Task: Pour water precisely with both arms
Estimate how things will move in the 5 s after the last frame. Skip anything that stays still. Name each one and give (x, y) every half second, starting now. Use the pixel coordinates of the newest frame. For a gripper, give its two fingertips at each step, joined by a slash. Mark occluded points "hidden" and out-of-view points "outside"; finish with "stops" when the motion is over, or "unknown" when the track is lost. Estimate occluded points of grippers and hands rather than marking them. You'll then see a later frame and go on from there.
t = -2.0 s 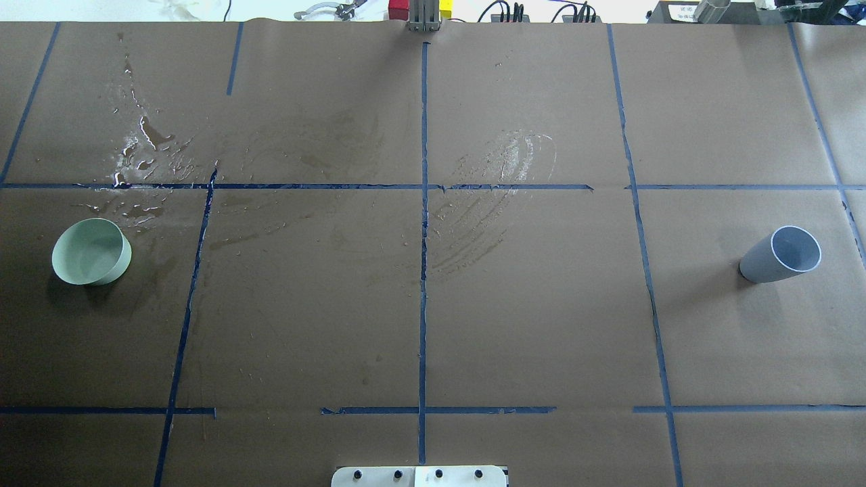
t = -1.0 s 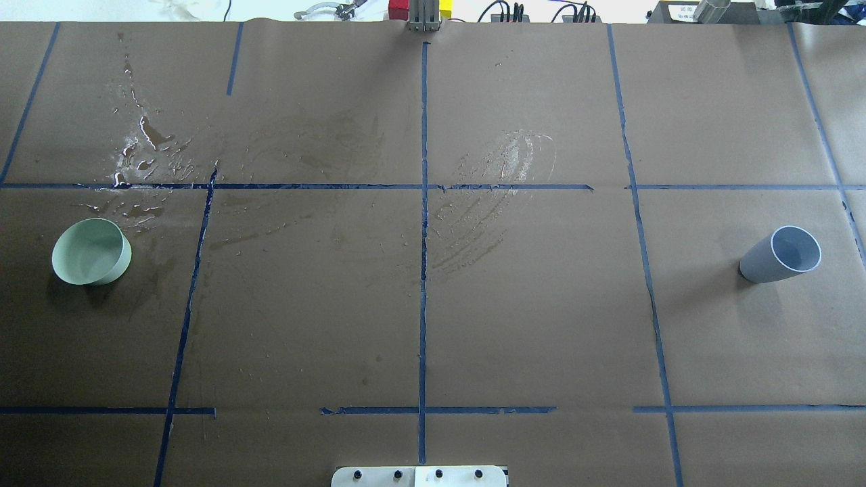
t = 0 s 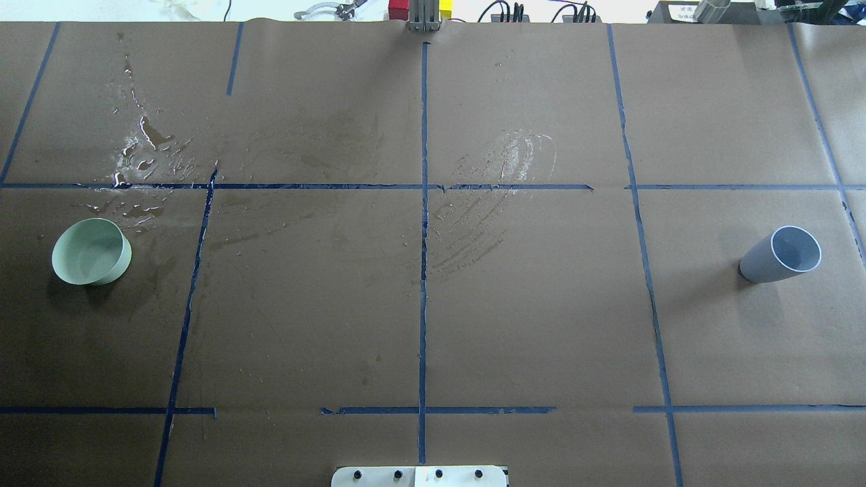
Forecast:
pale green bowl: (92, 252) (92, 252) (92, 252) (92, 252) (110, 246) (210, 239) (312, 231) (414, 224) (430, 228) stops
robot's left gripper: outside outside/(31, 227) (32, 255)/(77, 249) (52, 262)/(81, 258) (80, 254)/(81, 254) (140, 215)/(141, 214) (267, 206)/(268, 206) (379, 234)/(381, 234) (398, 239)/(399, 239) (390, 241)/(395, 240) (355, 231)/(397, 218)

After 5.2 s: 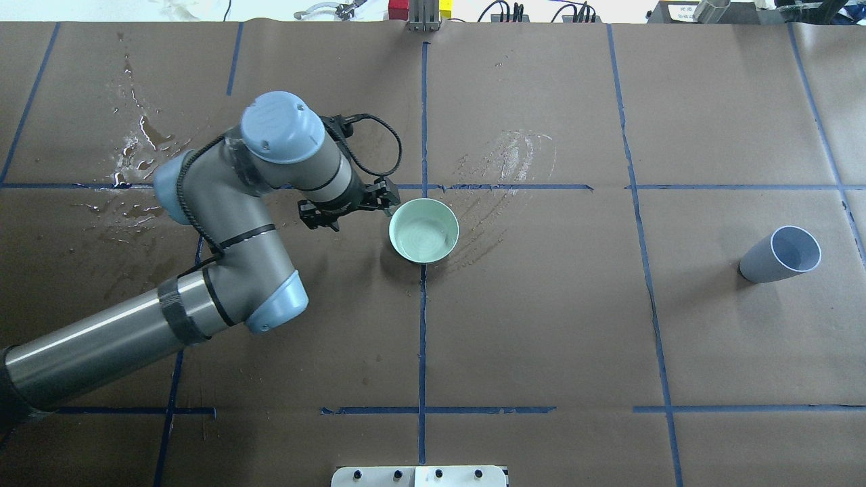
robot's left gripper: (318, 222)/(366, 210) (228, 208)/(279, 204) (215, 210)/(267, 208) stops
robot's right gripper: outside outside (856, 229)/outside (808, 249)/(865, 248) (774, 273)/(832, 272) (761, 283)/(817, 283) (756, 282)/(811, 284) (752, 266)/(805, 270) (750, 258)/(804, 262) (743, 254)/(796, 258) (749, 248)/(793, 252)

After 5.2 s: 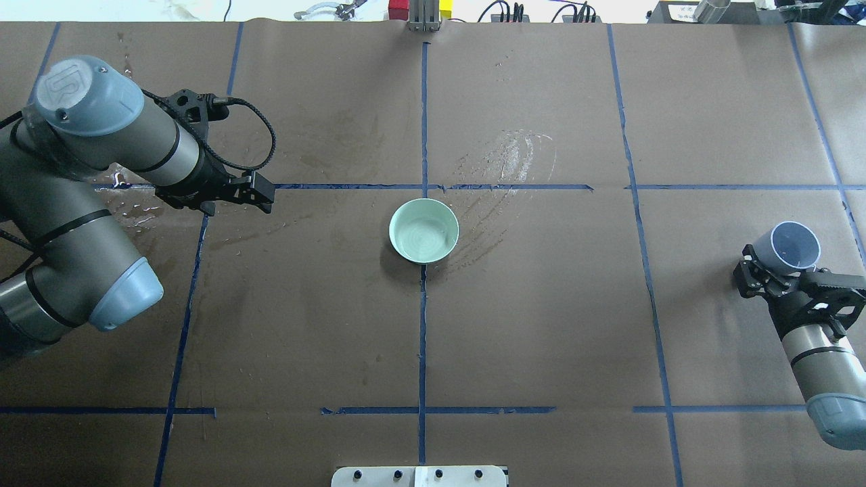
tall blue cup: (783, 250) (782, 244) (709, 228) (626, 217) (558, 210) (507, 200) (497, 198) (490, 199) (486, 203) stops
robot's right gripper: (750, 246)/(794, 250) (738, 241)/(784, 241) (678, 231)/(724, 224) (593, 223)/(637, 211) (515, 214)/(556, 198) (495, 214)/(533, 195) (486, 213)/(521, 190) (484, 213)/(515, 189) (482, 216)/(508, 191) (481, 216)/(502, 192) (481, 216)/(499, 191)

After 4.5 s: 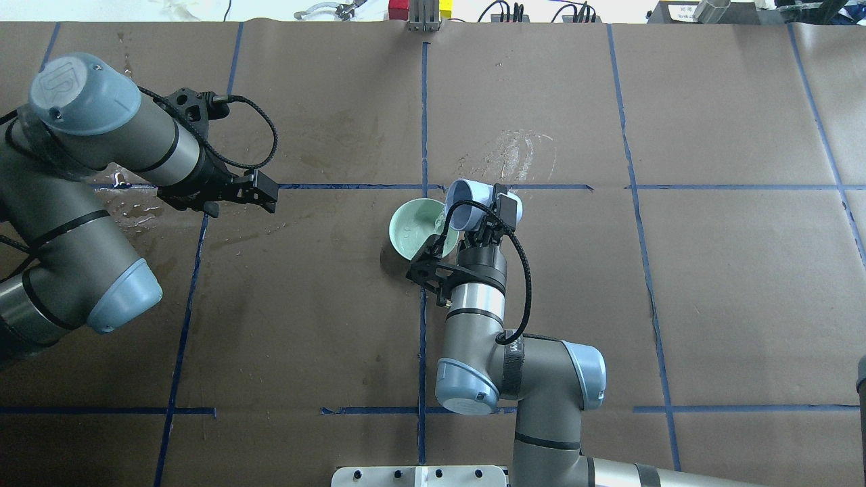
tall blue cup: (483, 206) (483, 206) (483, 206) (482, 205) (476, 202) (465, 196) (471, 169) (515, 144) (587, 130) (666, 119) (736, 138)
robot's right gripper: (481, 217)/(501, 192) (481, 216)/(499, 191) (480, 216)/(499, 190) (479, 215)/(497, 189) (475, 213)/(494, 188) (462, 207)/(487, 182) (453, 186)/(493, 165) (496, 166)/(542, 148) (558, 149)/(609, 136) (633, 136)/(686, 135) (709, 154)/(761, 159)

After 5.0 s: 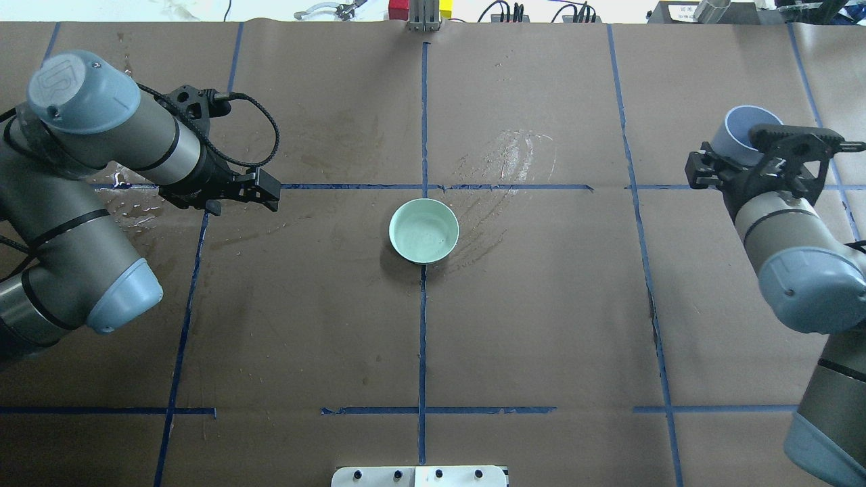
tall blue cup: (741, 139) (785, 175) (808, 192) (814, 197) (810, 198) (798, 203) (782, 210) (771, 215) stops
robot's right gripper: (714, 157)/(766, 161) (753, 185)/(800, 190) (774, 195)/(820, 201) (781, 200)/(827, 205) (777, 199)/(822, 206) (757, 208)/(801, 213) (739, 213)/(783, 218) (740, 216)/(783, 220) (739, 216)/(784, 221) (736, 216)/(788, 221) (737, 206)/(790, 212)

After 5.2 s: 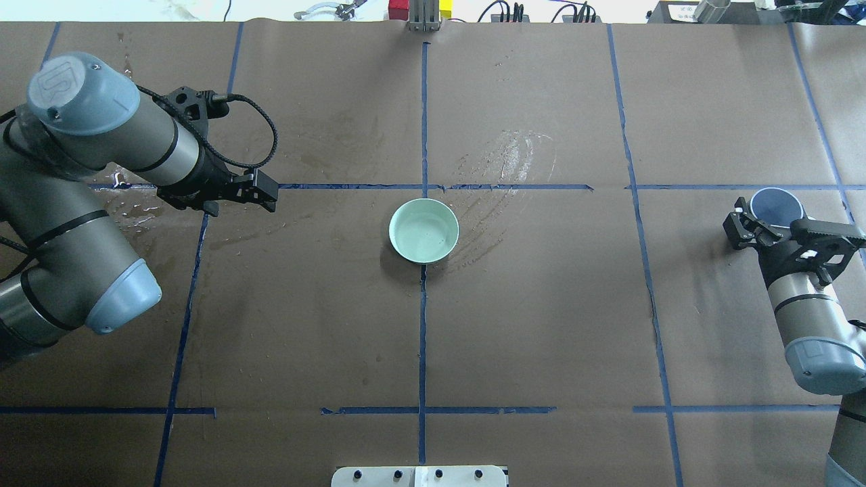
robot's left gripper: (218, 211)/(270, 207) (219, 210)/(271, 207) (220, 210)/(272, 206) (220, 210)/(272, 206) (224, 208)/(276, 203) (246, 205)/(298, 198) (299, 206)/(351, 197) (338, 216)/(389, 207) (353, 229)/(402, 219) (363, 239)/(410, 227) (370, 242)/(410, 231)
robot's right gripper: (741, 203)/(794, 209) (745, 200)/(800, 207) (752, 195)/(808, 202) (749, 187)/(806, 192) (778, 164)/(838, 163) (837, 158)/outside outside outside outside stops

